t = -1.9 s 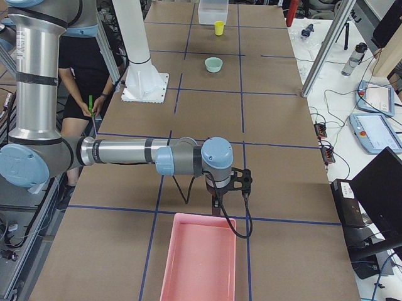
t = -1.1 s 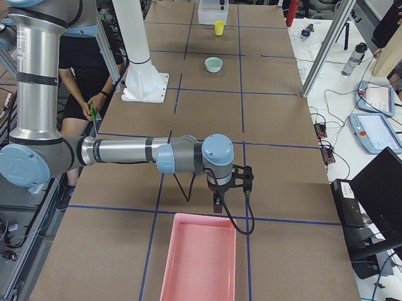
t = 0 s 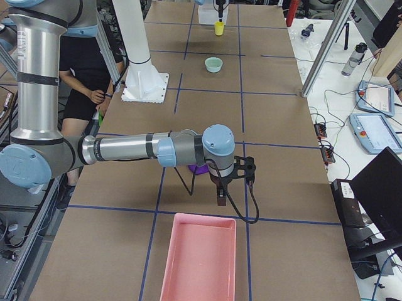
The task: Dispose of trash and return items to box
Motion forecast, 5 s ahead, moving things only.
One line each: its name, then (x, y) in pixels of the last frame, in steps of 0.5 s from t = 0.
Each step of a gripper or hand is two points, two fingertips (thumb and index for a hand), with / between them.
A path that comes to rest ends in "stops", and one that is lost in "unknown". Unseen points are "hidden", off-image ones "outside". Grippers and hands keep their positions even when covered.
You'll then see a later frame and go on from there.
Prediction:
yellow cup: (219, 28) (219, 28) (219, 28) (220, 26) (221, 22) (227, 11) hidden hidden hidden hidden hidden
hand on the left: (104, 94)/(103, 100) (99, 103)/(98, 110) (95, 110)/(94, 118) (95, 110)/(93, 117) (95, 110)/(93, 116) (95, 110)/(94, 116) outside outside outside outside outside
robot's left gripper: (222, 18)/(221, 22) (221, 21)/(220, 25) (220, 25)/(220, 25) (220, 23)/(220, 23) (223, 15)/(223, 15) (229, 5)/(229, 5) outside outside outside outside outside
robot's right gripper: (224, 180)/(223, 202) (224, 180)/(223, 202) (223, 178)/(223, 201) (222, 178)/(221, 200) (222, 168)/(220, 189) (222, 155)/(220, 173) (219, 144)/(218, 159) (213, 143)/(212, 157) (210, 145)/(209, 159) (207, 148)/(206, 162) (205, 155)/(205, 161)

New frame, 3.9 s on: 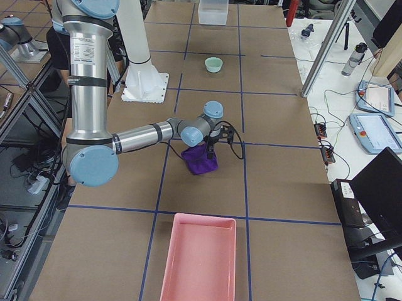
yellow cup: hidden hidden hidden hidden hidden (215, 1) (214, 7) (214, 10) (213, 13) stops
purple cloth: (200, 159) (200, 159) (201, 159) (202, 157) (206, 149) (212, 151) (216, 158) (218, 162) (218, 164) (218, 166) (216, 172)
robot's left gripper: outside outside outside outside outside outside (214, 5)/(214, 5) (214, 8)/(214, 9) (215, 10)/(214, 11) (219, 5)/(216, 9) outside
robot's right gripper: (211, 145)/(210, 159) (207, 147)/(206, 162) (205, 154)/(205, 162) (207, 156)/(207, 158) (211, 146)/(211, 147) (218, 146)/(217, 147) (222, 153)/(222, 154) (223, 156)/(223, 158) (223, 159)/(223, 160) (223, 161)/(223, 163) (222, 165)/(222, 167)

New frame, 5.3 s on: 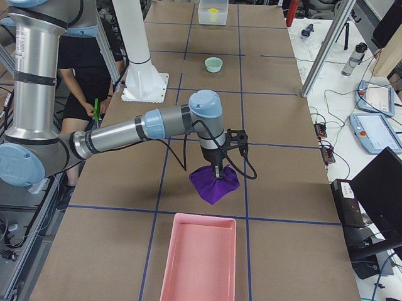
pale green bowl: (214, 65) (214, 65) (214, 65) (214, 65) (214, 65) (214, 65) (214, 64) (215, 61) (216, 58) (221, 46) (229, 26)
purple cloth: (214, 183) (212, 215) (210, 247) (210, 259) (211, 266) stops
robot's left gripper: outside (228, 1)/(226, 6) (221, 19)/(220, 22) (218, 28)/(217, 31) (214, 38)/(214, 42) (213, 50)/(214, 55) (213, 55)/(214, 60) (211, 60)/(212, 64) (212, 60)/(212, 60) (223, 40)/(223, 40) (231, 20)/(231, 20)
robot's right gripper: (220, 177)/(220, 178) (218, 205)/(218, 206) (217, 237)/(217, 239) (216, 254)/(217, 257) (217, 233)/(219, 255) (222, 213)/(221, 237) (225, 196)/(224, 219) (227, 184)/(225, 205) (227, 177)/(226, 199) stops

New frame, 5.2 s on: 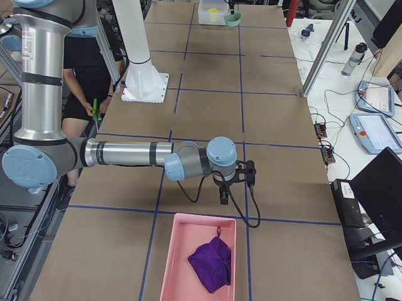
pale green bowl: (232, 19) (233, 8) (230, 4) (226, 1) (222, 4) (218, 7) stops
robot's left gripper: (233, 15)/(233, 15) (236, 3)/(236, 4) outside outside outside outside outside outside outside outside outside
robot's right gripper: (226, 178)/(225, 199) (222, 181)/(222, 203) (220, 184)/(221, 207) (221, 187)/(222, 210) stops

